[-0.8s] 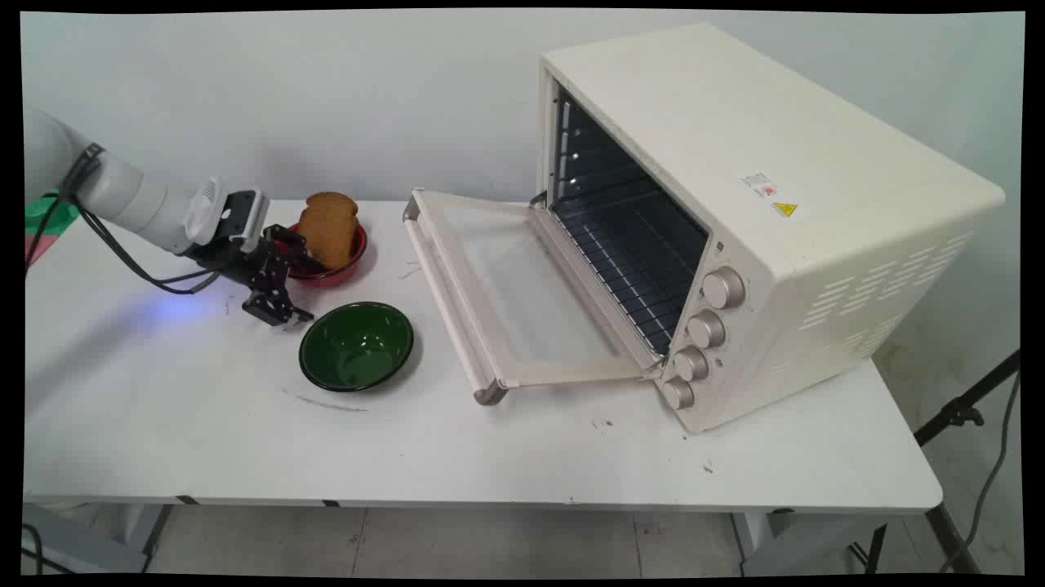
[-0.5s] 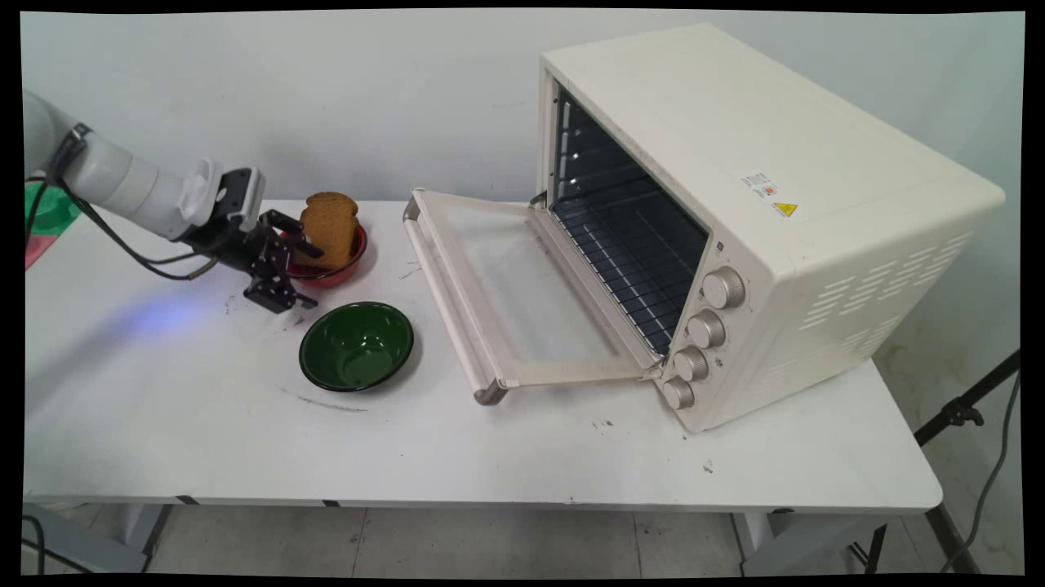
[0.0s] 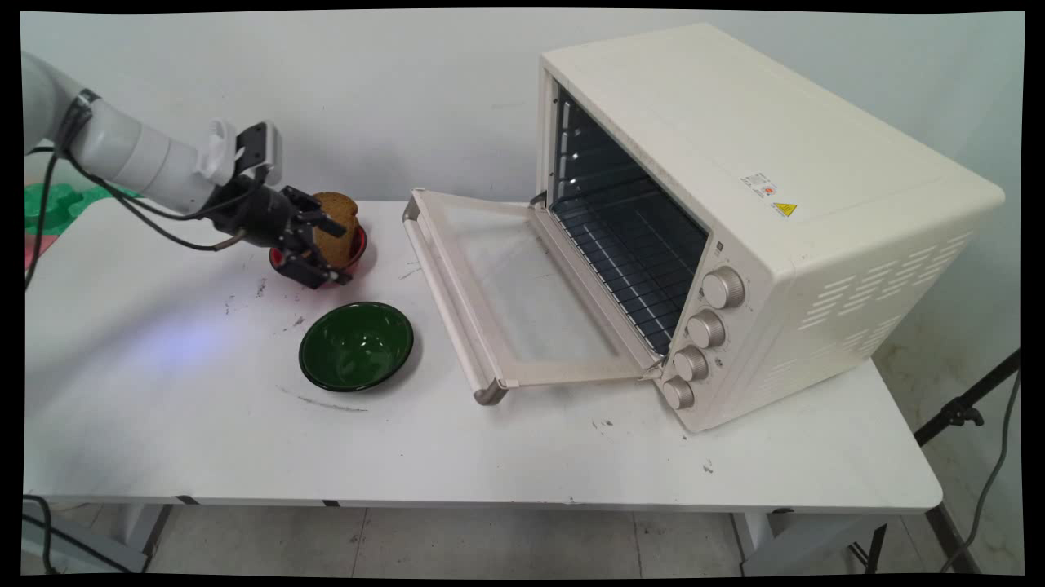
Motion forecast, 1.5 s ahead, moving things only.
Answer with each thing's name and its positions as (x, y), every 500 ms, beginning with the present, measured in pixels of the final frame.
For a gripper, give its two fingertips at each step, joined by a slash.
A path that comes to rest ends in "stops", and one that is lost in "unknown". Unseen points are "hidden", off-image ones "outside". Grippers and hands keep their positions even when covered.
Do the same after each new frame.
black robot gripper: (345, 230)/(348, 279) (391, 251)/(397, 277) (420, 260)/(425, 278) (449, 269)/(453, 280)

